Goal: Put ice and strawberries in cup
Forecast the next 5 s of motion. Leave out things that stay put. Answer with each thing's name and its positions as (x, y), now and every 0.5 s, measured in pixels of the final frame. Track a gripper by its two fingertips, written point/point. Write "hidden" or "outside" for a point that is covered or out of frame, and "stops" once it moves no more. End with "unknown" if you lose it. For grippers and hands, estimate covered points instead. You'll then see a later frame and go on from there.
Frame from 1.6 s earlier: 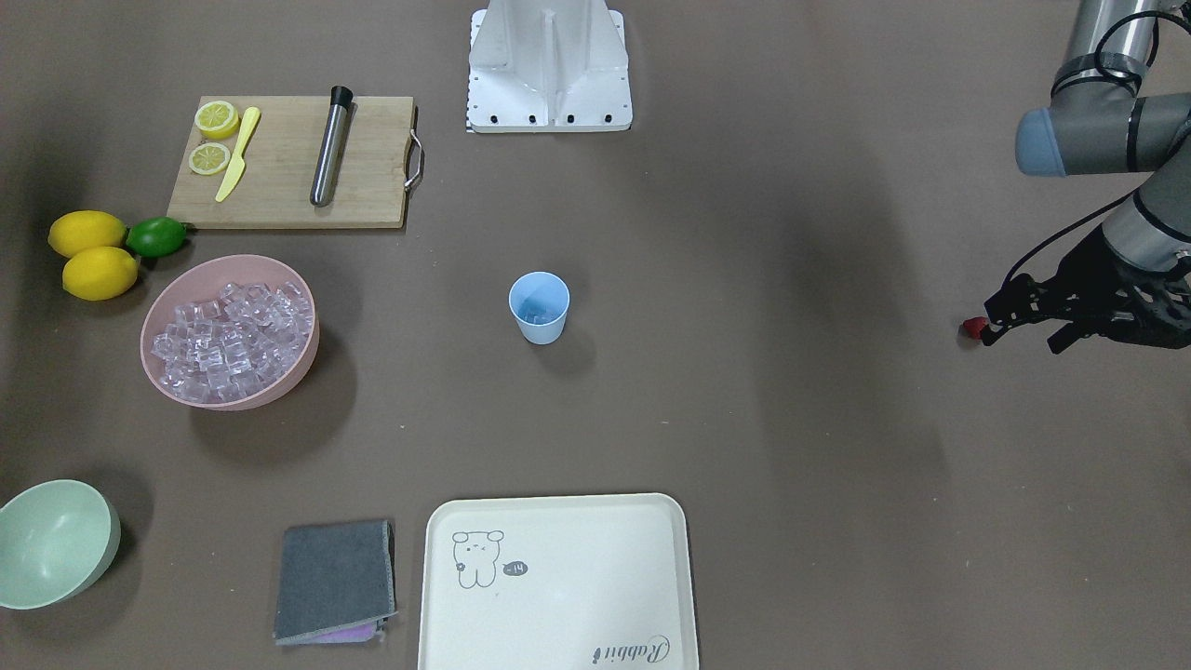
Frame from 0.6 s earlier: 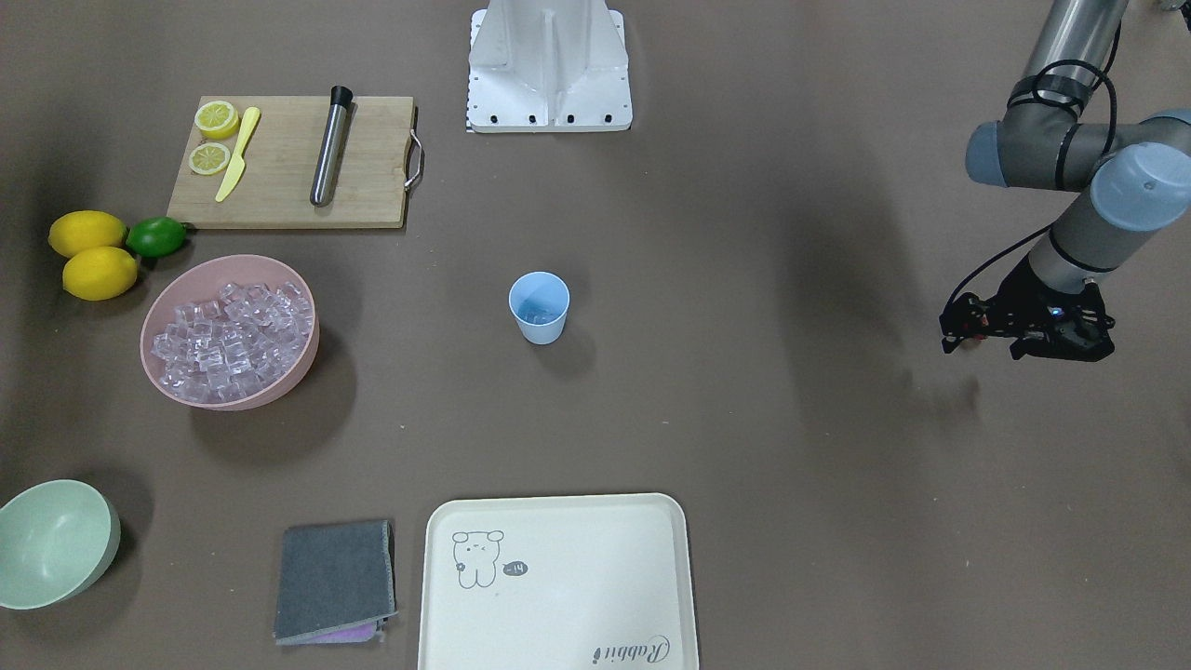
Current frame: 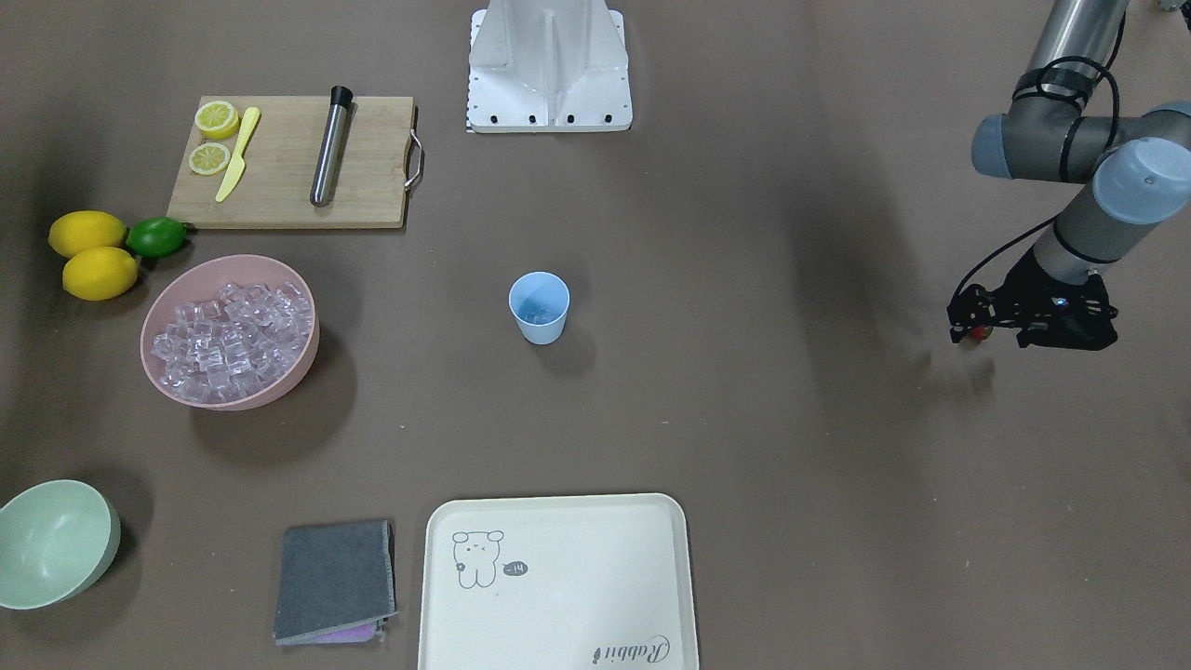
red strawberry: (975, 329) (975, 329) (975, 329) (972, 328) (966, 326) (900, 323) (816, 318) (728, 310) (637, 298) (564, 291) (549, 302)
robot's left gripper: (1017, 344)/(955, 339) (1013, 336)/(957, 331) (998, 331)/(949, 325) (985, 330)/(955, 327) (974, 330)/(951, 327) (935, 338)/(911, 334) (850, 331)/(823, 329) (708, 305)/(681, 303) (618, 285)/(592, 282) (572, 309)/(547, 306) (559, 321)/(533, 317)

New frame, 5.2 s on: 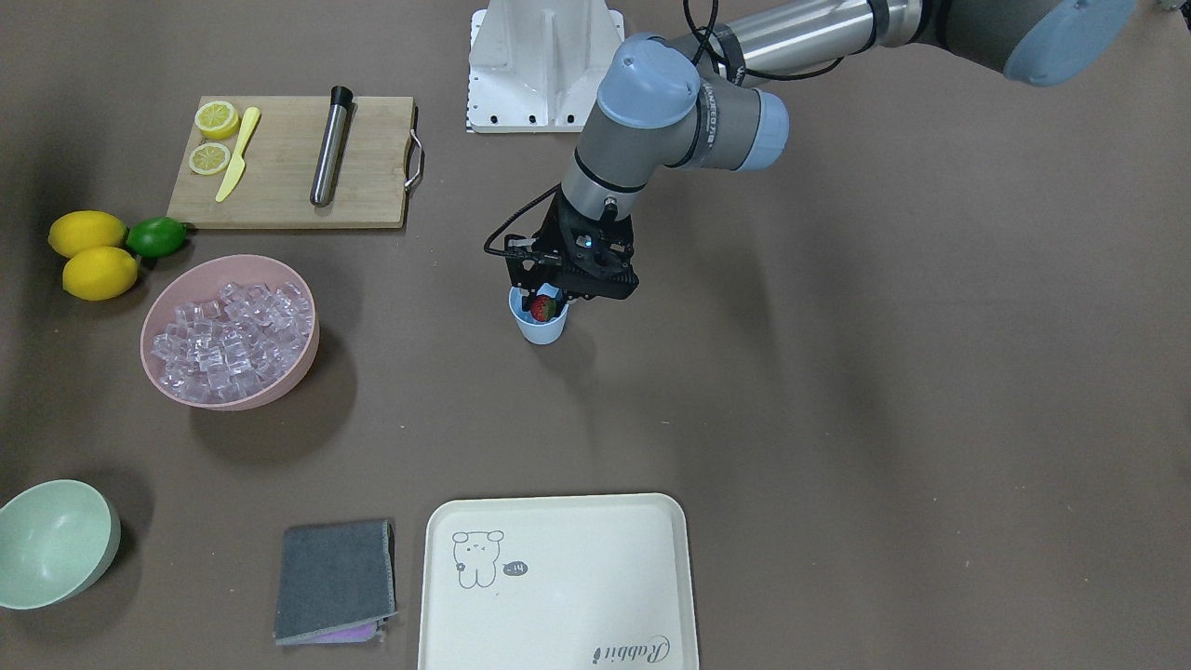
robot's left gripper: (553, 317)/(528, 313) (547, 307)/(520, 302) (566, 299)/(504, 287) (665, 322)/(597, 305) (806, 363)/(736, 345) (910, 376)/(838, 358) (1004, 373)/(931, 356) (1047, 350)/(977, 333) (1104, 329)/(1034, 313) (1137, 317)/(1066, 304) (1134, 317)/(1064, 303)

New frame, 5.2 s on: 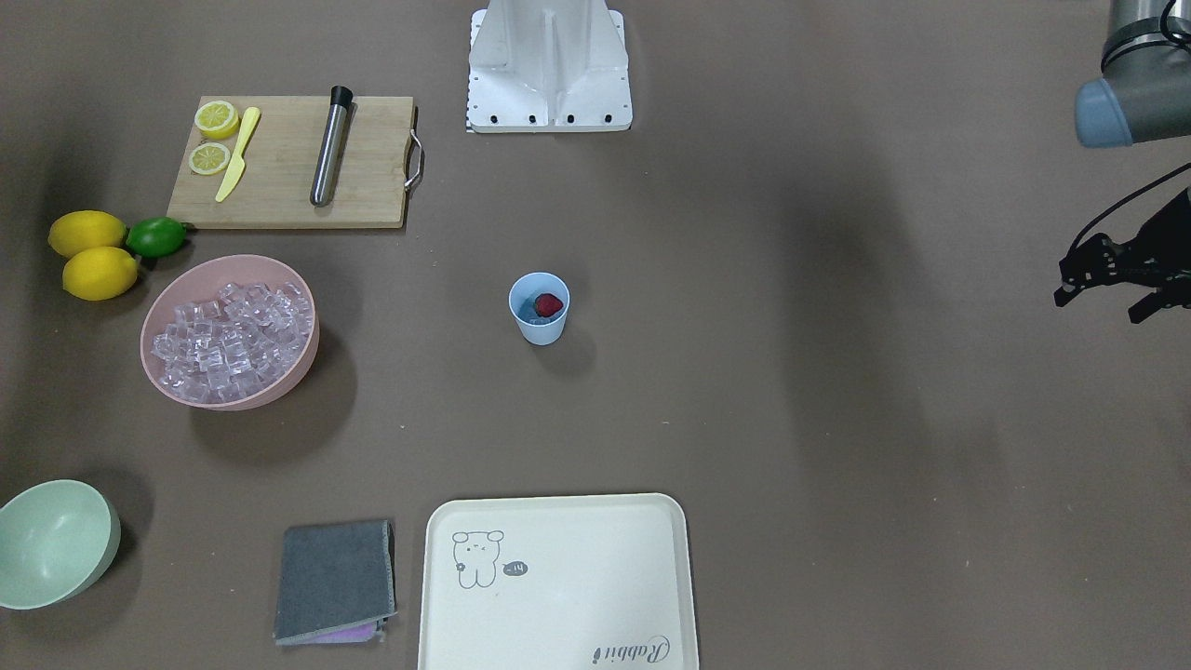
robot's left gripper: (1130, 317)/(1060, 302) (1127, 319)/(1058, 304) (1130, 323)/(1059, 308) (1189, 322)/(1119, 313) outside outside outside stops

